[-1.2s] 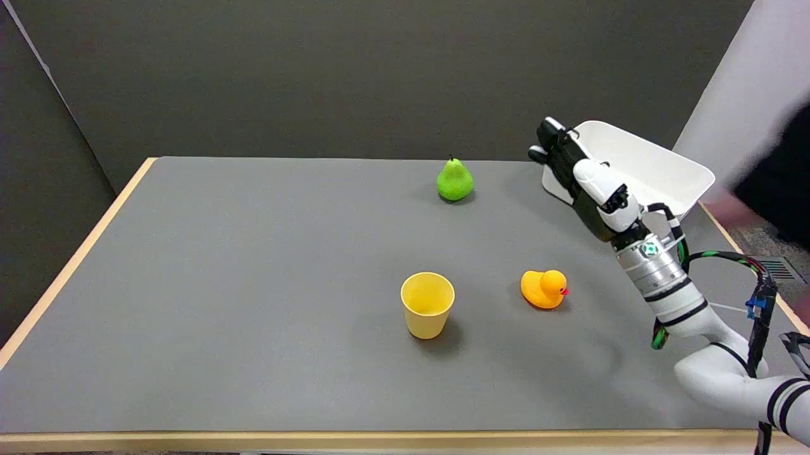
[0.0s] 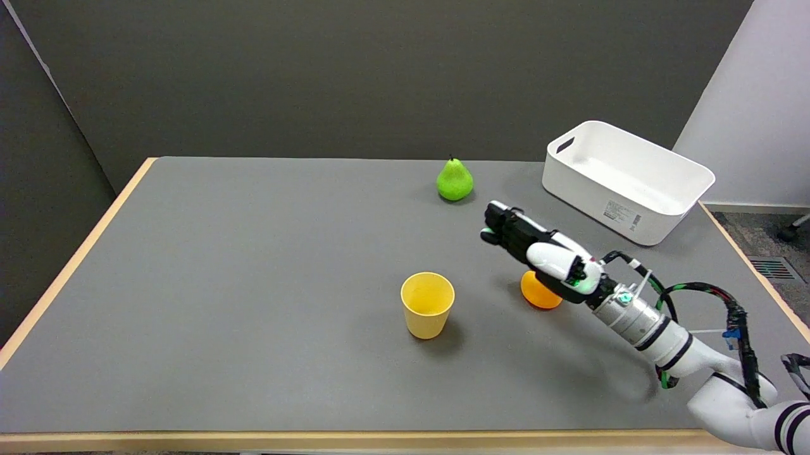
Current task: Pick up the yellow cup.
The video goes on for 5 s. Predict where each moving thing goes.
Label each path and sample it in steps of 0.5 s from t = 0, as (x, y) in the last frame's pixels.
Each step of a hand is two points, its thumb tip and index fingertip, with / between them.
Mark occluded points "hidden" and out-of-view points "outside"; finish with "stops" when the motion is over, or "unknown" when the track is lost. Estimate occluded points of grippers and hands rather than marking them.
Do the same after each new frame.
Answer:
five-fingered robot hand: (530, 252)/(492, 205) (494, 262)/(457, 220) (469, 274)/(436, 234) (445, 286)/(414, 247) (433, 302)/(407, 253) (433, 309)/(411, 248) (430, 319)/(412, 248) (425, 320)/(411, 247) (429, 296)/(413, 242) (428, 295)/(411, 246) (420, 307)/(408, 247)

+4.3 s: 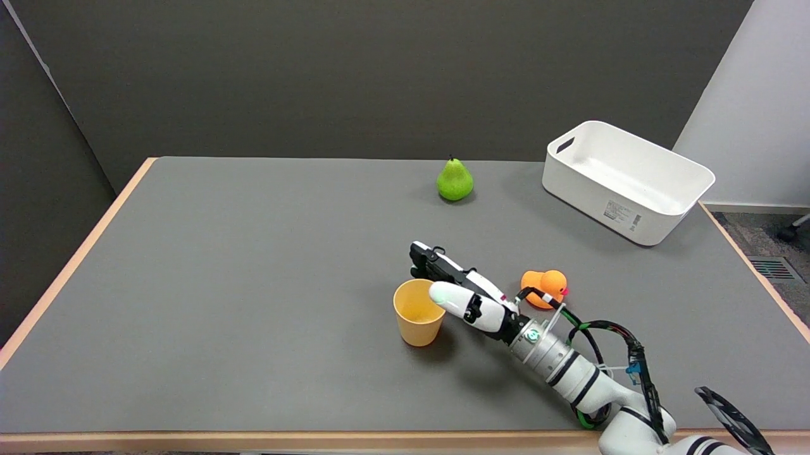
yellow cup: (419, 312) (419, 312) (419, 312) (419, 312) (418, 314) (416, 318) (413, 320) (412, 318) (410, 317) (414, 304) (421, 284)
five-fingered robot hand: (432, 291)/(413, 245) (424, 302)/(409, 246) (415, 314)/(406, 247) (410, 318)/(402, 248) (407, 325)/(395, 252) (402, 333)/(390, 260) (399, 336)/(387, 263) (397, 336)/(383, 275) (395, 335)/(379, 291) (397, 324)/(384, 286) (402, 307)/(396, 267)

